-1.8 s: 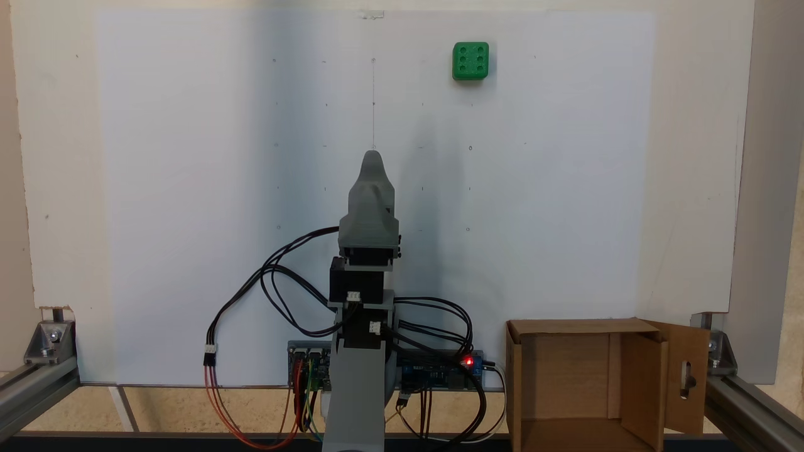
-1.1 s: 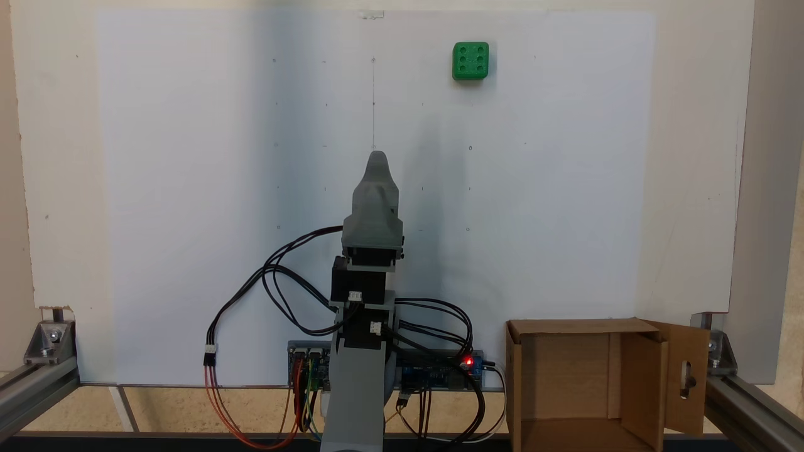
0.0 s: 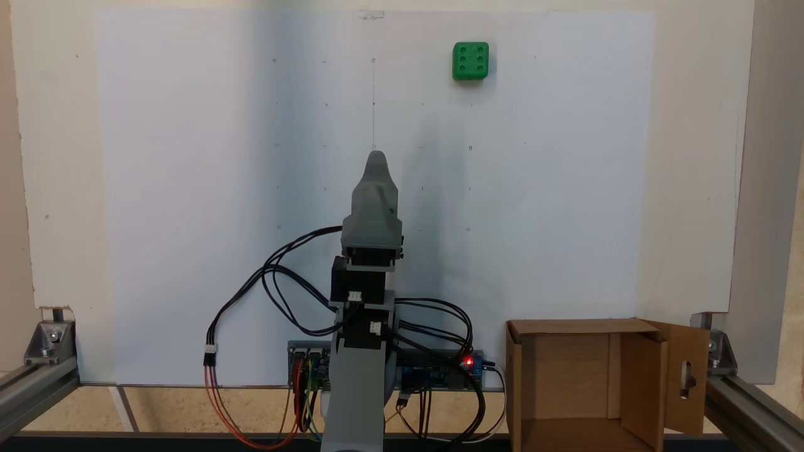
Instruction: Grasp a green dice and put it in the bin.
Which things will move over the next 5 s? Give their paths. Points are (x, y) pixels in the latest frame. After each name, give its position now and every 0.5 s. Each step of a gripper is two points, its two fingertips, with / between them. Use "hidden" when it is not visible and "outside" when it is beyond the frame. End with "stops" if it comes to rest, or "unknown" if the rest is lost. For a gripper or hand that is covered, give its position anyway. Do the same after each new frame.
gripper: (362, 235)/(367, 196) (351, 187)/(355, 169) (362, 122)/(366, 142) (388, 98)/(381, 141) (455, 42)/(432, 103) outside/(464, 63) outside/(486, 59) outside/(484, 40) outside/(477, 45) outside/(479, 38) outside/(480, 33)

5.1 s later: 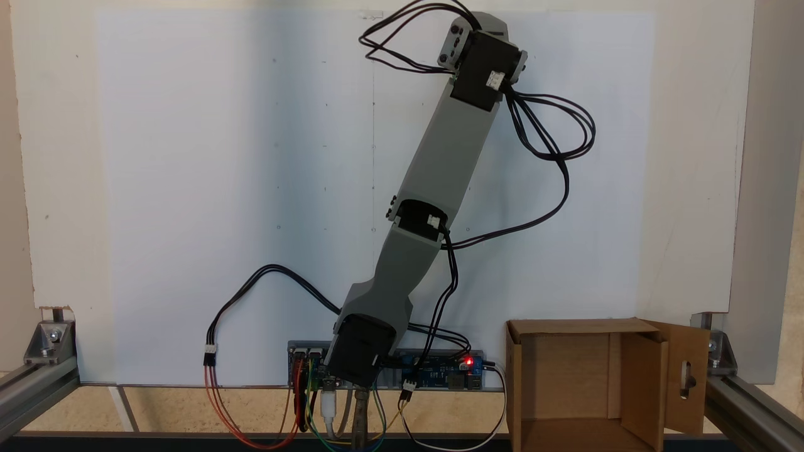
green dice: hidden hidden hidden hidden (470, 64) (470, 74) hidden (592, 343) (593, 368) (593, 371) (588, 359)
gripper: outside/(480, 33) outside/(479, 33) outside/(482, 29) outside/(487, 30) outside/(486, 32) (490, 5)/(487, 33) (483, 86)/(479, 114) (666, 280)/(637, 292) (691, 392)/(659, 392) (684, 402)/(636, 404) (745, 372)/(675, 370)

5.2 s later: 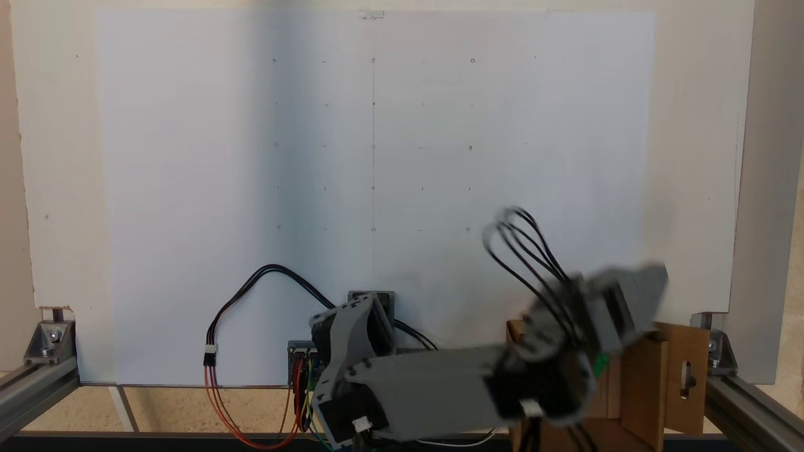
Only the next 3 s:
gripper: (728, 252)/(657, 259) (402, 29)/(394, 85) (362, 93)/(363, 126) (361, 112)/(363, 126) (357, 155)/(360, 145) (356, 228)/(358, 192) (355, 241)/(357, 199)

